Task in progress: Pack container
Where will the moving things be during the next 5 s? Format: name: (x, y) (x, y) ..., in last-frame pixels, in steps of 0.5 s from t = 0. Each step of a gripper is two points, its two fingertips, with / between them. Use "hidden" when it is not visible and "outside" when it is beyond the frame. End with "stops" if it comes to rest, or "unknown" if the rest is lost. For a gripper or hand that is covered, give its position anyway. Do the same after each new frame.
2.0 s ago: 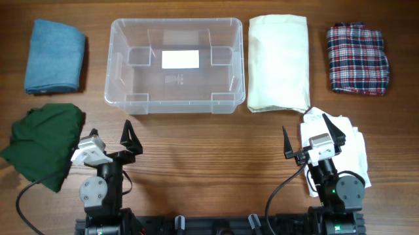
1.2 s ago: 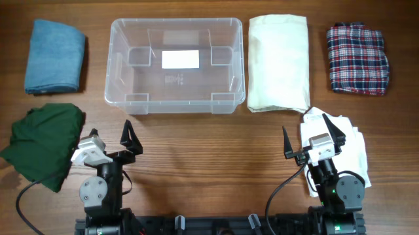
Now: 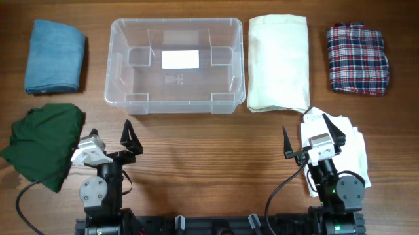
cream folded cloth: (278, 63) (278, 63) (278, 63) (278, 63) (278, 63) (278, 63) (278, 63) (278, 63) (269, 66) (285, 59) (308, 49)
robot's right gripper: (285, 126)/(322, 114) (280, 121)/(316, 103) (275, 46)/(299, 39) (305, 45)/(329, 47) (296, 61)/(317, 62) (296, 61)/(317, 62) (292, 68)/(312, 70) (288, 61)/(304, 62) (277, 61)/(288, 61) (279, 65)/(280, 65) (314, 38)/(316, 38)

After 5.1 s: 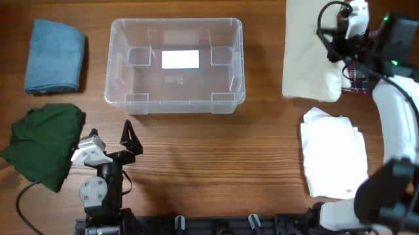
cream folded cloth: (313, 47) (238, 34) (156, 40) (174, 46) (178, 57) (173, 63) (170, 68) (172, 73) (179, 78) stops
robot's right gripper: (320, 29)/(322, 29) (258, 27)/(259, 24) (178, 30)/(179, 27) (180, 35)/(180, 33) (178, 45)/(178, 43) (171, 47)/(171, 45) (168, 57)/(167, 46) (167, 64)/(170, 34) (155, 87)/(175, 51) (213, 51)/(246, 26) outside/(405, 3)

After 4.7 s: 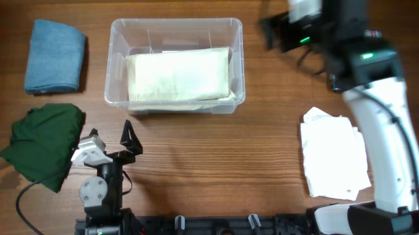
plaid folded cloth: (357, 59) (357, 59) (357, 59) (357, 59) (357, 59) (355, 59) (345, 53) (334, 44) (333, 44) (328, 47) (314, 43)
robot's right gripper: (264, 18)/(303, 6) (385, 15)/(412, 31) (394, 50)/(416, 68) (383, 64)/(403, 81) (377, 67)/(395, 84) (373, 62)/(389, 79) (339, 55)/(356, 69) (338, 44)/(354, 60) (342, 48)/(346, 53) (336, 56)/(338, 58) (336, 23)/(339, 24)

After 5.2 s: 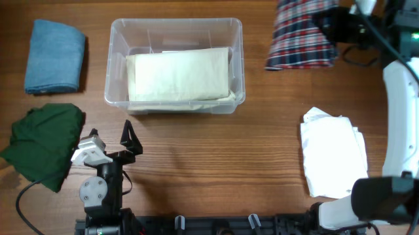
plaid folded cloth: (303, 32) (195, 34) (155, 45) (147, 53) (144, 59) (149, 62) (150, 64) stops
robot's right gripper: (309, 16)/(312, 17) (200, 20)/(203, 20) (161, 38)/(164, 38) (146, 52)/(149, 52) (142, 54)/(156, 57) (153, 58)/(181, 55) (162, 46)/(162, 46) (162, 66)/(162, 66) (162, 54)/(181, 44) (287, 44)/(324, 54) (350, 91)/(378, 122)

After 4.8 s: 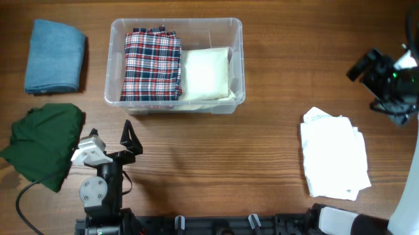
white folded cloth: (335, 155) (335, 155) (333, 143) (330, 129) (328, 117) (327, 116) (327, 116) (325, 115) (320, 113) (307, 106) (288, 96)
robot's right gripper: (351, 73)/(382, 102) (325, 120)/(347, 149) (313, 126)/(330, 153) (306, 112)/(321, 136) (302, 86)/(315, 108) (325, 69)/(346, 90) (373, 98)/(390, 125) (347, 108)/(365, 129) (335, 110)/(351, 130) (317, 105)/(329, 116) (306, 98)/(306, 98)

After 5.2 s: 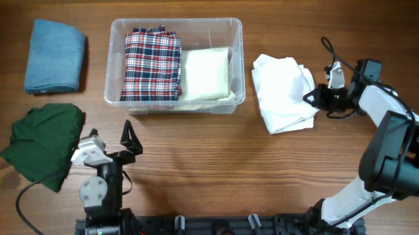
white folded cloth: (284, 94) (309, 73) (316, 62) (278, 28) (202, 28) (155, 25) (136, 20) (129, 47) (130, 55) (135, 60) (136, 61)
robot's right gripper: (305, 98)/(306, 98) (326, 63)/(327, 63) (329, 34)/(330, 34) outside outside outside outside (131, 33)/(131, 33) (148, 71)/(149, 71) (151, 71)/(173, 67) (146, 35)/(147, 34)

